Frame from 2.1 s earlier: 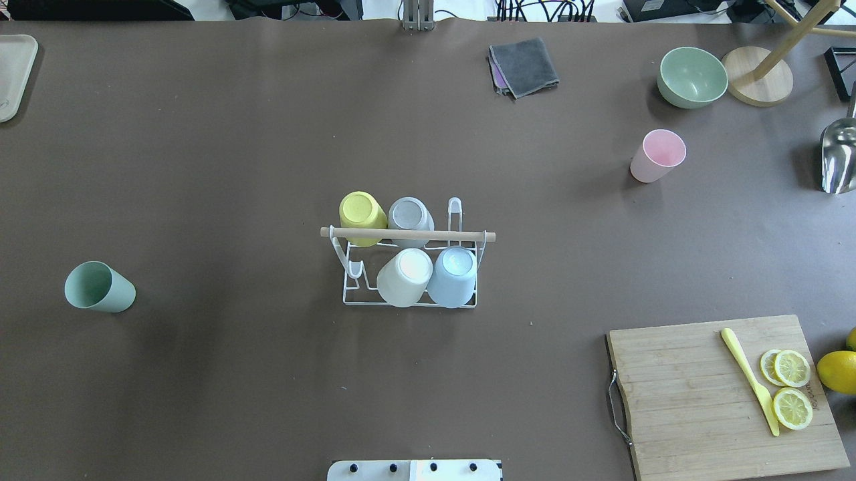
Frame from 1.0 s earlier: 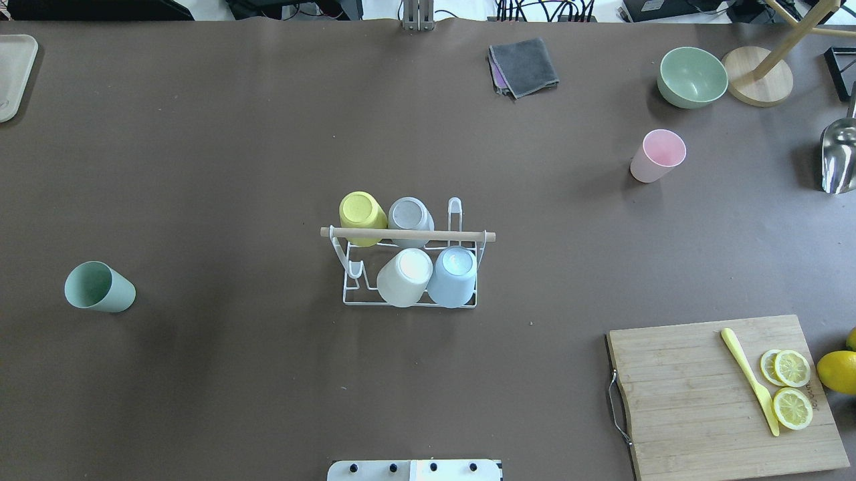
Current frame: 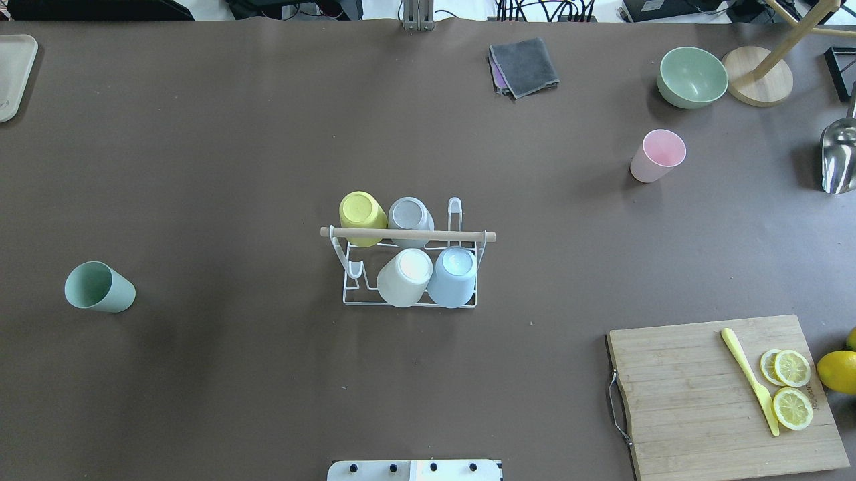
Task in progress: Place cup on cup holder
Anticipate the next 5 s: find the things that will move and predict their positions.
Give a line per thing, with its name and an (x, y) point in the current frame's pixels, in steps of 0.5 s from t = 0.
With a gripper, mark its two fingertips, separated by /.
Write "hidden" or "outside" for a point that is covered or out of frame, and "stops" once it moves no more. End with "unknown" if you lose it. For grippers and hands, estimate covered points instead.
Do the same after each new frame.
robot's left gripper: outside outside outside outside outside outside outside/(44, 187) (30, 188)/(83, 202) (69, 221)/(117, 238) (79, 249)/(126, 269) (73, 259)/(118, 284)
robot's right gripper: outside outside outside outside outside outside outside (776, 89)/(828, 80) (726, 50)/(774, 42) (669, 45)/(714, 38) (625, 65)/(666, 57)

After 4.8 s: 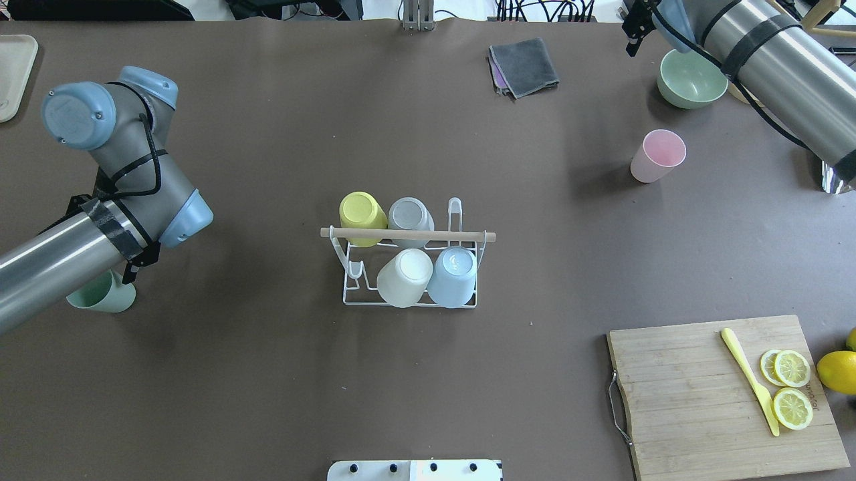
green cup: (100, 287) (100, 287) (100, 287) (100, 287) (100, 287) (100, 288) (100, 288) (102, 268) (120, 221) (175, 186) (213, 172)
robot's left gripper: (78, 258)/(124, 281) (70, 261)/(114, 286) (77, 270)/(120, 295) (77, 276)/(119, 299) (79, 280)/(118, 302) (79, 285)/(117, 305) (81, 288)/(114, 306) (79, 273)/(110, 290) (104, 219)/(134, 238) (167, 176)/(197, 194) (207, 161)/(235, 181)
robot's right gripper: (632, 56)/(674, 48) (630, 74)/(669, 65) (632, 89)/(673, 79) (619, 120)/(659, 106) (618, 142)/(655, 126) (624, 154)/(660, 137) (620, 161)/(656, 145) (615, 164)/(649, 145) (624, 166)/(657, 145) (627, 171)/(657, 147) (631, 173)/(657, 148)

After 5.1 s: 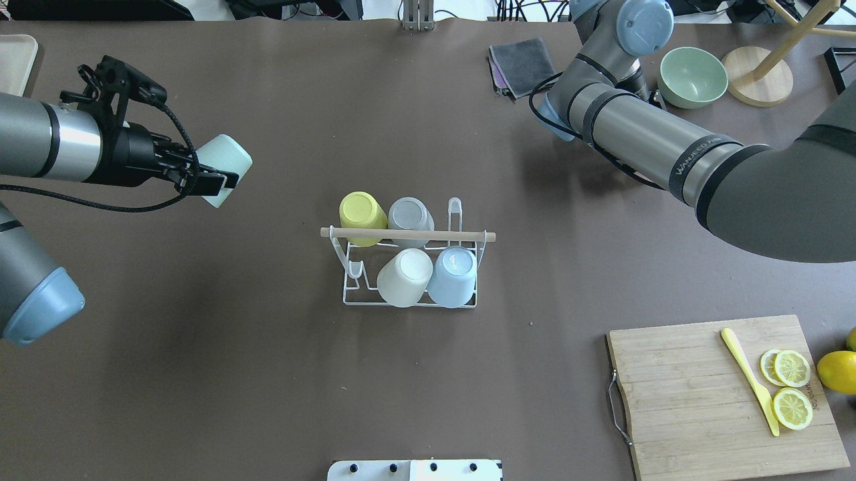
green cup: (219, 170) (252, 176) (283, 208) (306, 238) (320, 231) (336, 239) (344, 245) (345, 247) (349, 246) stops
robot's left gripper: (210, 160)/(237, 181) (245, 160)/(272, 186) (280, 191)/(313, 220) (296, 223)/(334, 250) (307, 213)/(350, 238) (324, 223)/(367, 244) (329, 231)/(371, 252) (331, 232)/(372, 253) (333, 235)/(374, 255) (336, 233)/(376, 252) (339, 231)/(380, 248)
robot's right gripper: (632, 173)/(657, 148) (634, 174)/(659, 148) (633, 178)/(657, 151) (639, 180)/(662, 151) (640, 180)/(663, 151) (643, 175)/(660, 154) (662, 145)/(678, 124) (667, 69)/(685, 48) (647, 6)/outside (652, 18)/outside (665, 64)/(692, 40)

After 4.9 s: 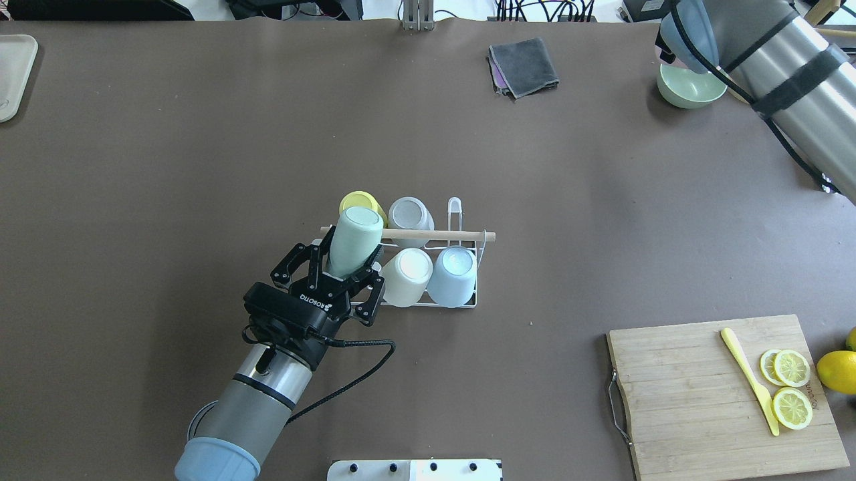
green cup: (354, 243) (356, 243) (353, 282) stops
pink cup: hidden (681, 64) (638, 56) (593, 51) (560, 58) (520, 71) (480, 99) (462, 120) (458, 139) (455, 158) (447, 163)
robot's left gripper: (340, 231)/(380, 249) (341, 231)/(381, 249) (330, 232)/(385, 256) (328, 225)/(383, 250) (304, 188)/(364, 220) (264, 127)/(323, 162) (194, 100)/(246, 128) (14, 136)/(72, 143) outside outside outside
robot's right gripper: (665, 60)/(692, 36) (653, 73)/(682, 52) (613, 60)/(640, 40) (570, 52)/(596, 33) (542, 60)/(565, 37) (499, 72)/(521, 50) (464, 97)/(482, 73) (446, 123)/(462, 98) (443, 151)/(458, 125) (441, 163)/(455, 137) (430, 165)/(446, 140)

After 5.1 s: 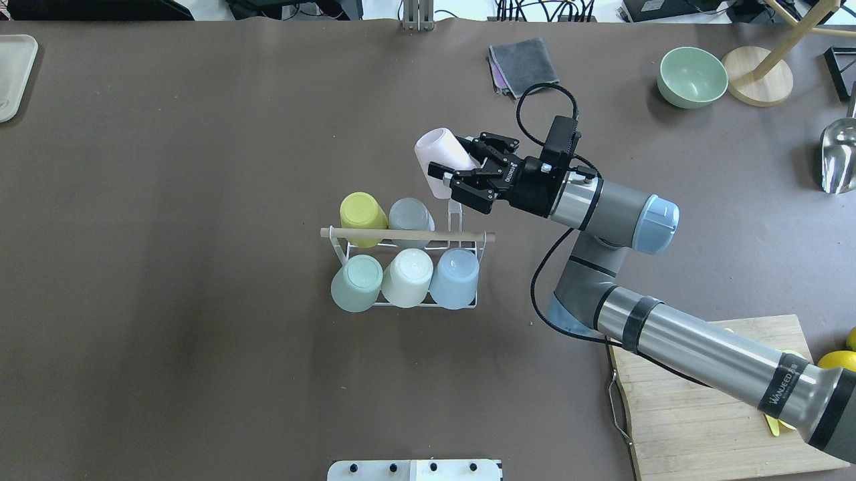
pink cup: (445, 163) (437, 162) (440, 171) (446, 182) (451, 186) (453, 189) (453, 193) (454, 197) (455, 199) (458, 215) (459, 222)
robot's right gripper: (428, 164)/(444, 140) (420, 164)/(435, 138) (421, 171)/(436, 145) (429, 186)/(443, 159) (434, 189)/(447, 162) (435, 192)/(448, 164) (436, 199)/(450, 172) (437, 201)/(450, 174) (437, 201)/(450, 174) (440, 201)/(454, 170) (447, 198)/(464, 160)

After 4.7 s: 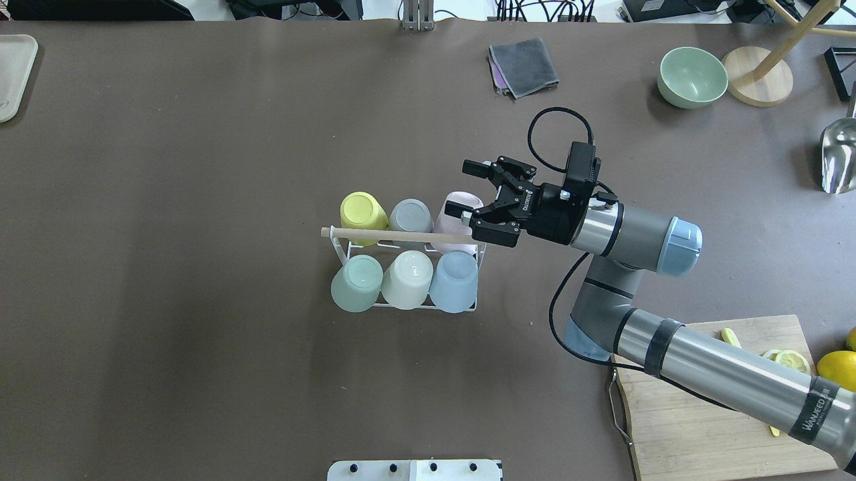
robot's right gripper: (443, 201)/(459, 166) (449, 193)/(467, 155) (475, 119)/(498, 84) (509, 54)/(543, 30) (525, 58)/(566, 40) (571, 99)/(615, 82) (628, 144)/(679, 132) (693, 168)/(749, 170) (793, 187)/(849, 202) outside outside

